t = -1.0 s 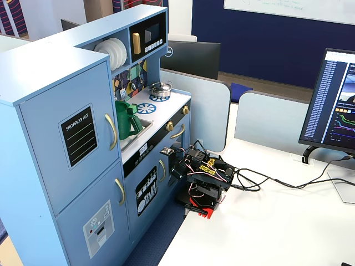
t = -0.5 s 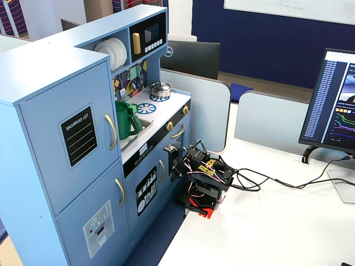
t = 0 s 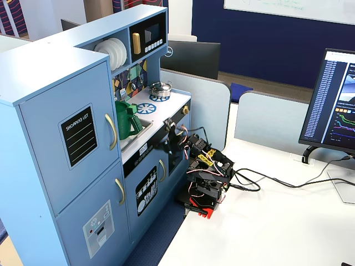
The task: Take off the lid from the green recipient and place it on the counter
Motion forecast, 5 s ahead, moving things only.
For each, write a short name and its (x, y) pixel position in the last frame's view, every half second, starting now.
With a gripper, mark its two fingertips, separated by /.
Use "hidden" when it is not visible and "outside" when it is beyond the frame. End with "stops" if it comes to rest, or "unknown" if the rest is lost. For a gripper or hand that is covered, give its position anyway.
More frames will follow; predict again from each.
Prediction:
green lid: (120, 108) (120, 108) (120, 108) (120, 108) (120, 108) (120, 107) (118, 104) (130, 90) (150, 93) (154, 105) (154, 110)
black gripper: (154, 147)/(156, 146) (140, 126)/(149, 119) (133, 120)/(143, 110) (128, 117)/(138, 107) (124, 115)/(134, 106) (122, 113)/(131, 105) (122, 108)/(128, 102) (136, 94)/(140, 90) (155, 97)/(160, 95) (158, 108)/(164, 106) (158, 112)/(164, 110)

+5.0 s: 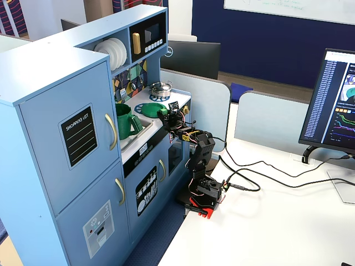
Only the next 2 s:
black gripper: (158, 112)/(164, 110) (153, 111)/(164, 109) (155, 123)/(168, 117) (161, 149)/(169, 145) (166, 174)/(170, 172)

